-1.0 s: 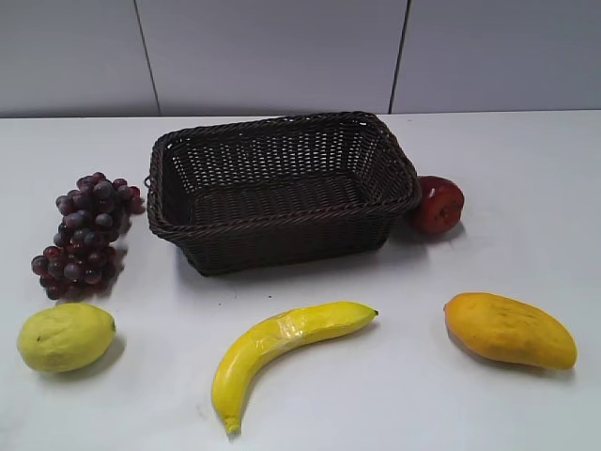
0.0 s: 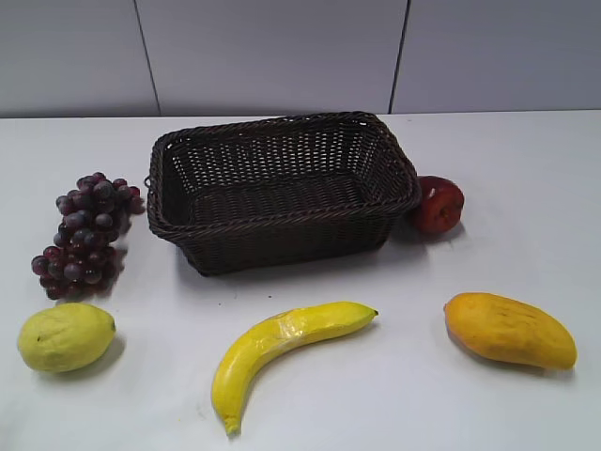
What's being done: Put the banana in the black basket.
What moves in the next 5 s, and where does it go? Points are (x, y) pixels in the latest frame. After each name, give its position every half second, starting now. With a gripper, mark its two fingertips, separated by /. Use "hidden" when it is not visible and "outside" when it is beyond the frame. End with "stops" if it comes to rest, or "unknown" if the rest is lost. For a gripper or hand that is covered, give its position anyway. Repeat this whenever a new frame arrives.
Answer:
yellow banana: (280, 342) (280, 342) (280, 342) (280, 342) (280, 342) (286, 342) (288, 270) (305, 113) (266, 114) (265, 177) (266, 192)
robot's left gripper: outside outside (195, 202)/(238, 239) (268, 299)/(301, 347) (271, 320)/(299, 369) (283, 327)/(297, 352) (281, 257)/(297, 282) (308, 31)/(327, 57) (250, 92)/(268, 108) (244, 151)/(270, 174) (209, 99)/(248, 132)

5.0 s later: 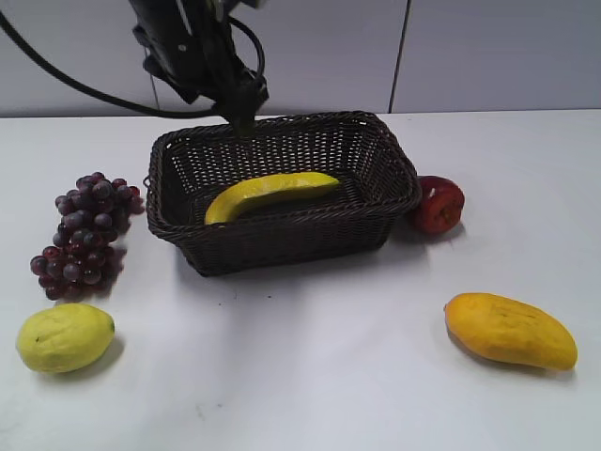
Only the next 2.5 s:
robot's left gripper: (202, 92)/(241, 125) (11, 30)/(67, 48) outside outside outside outside

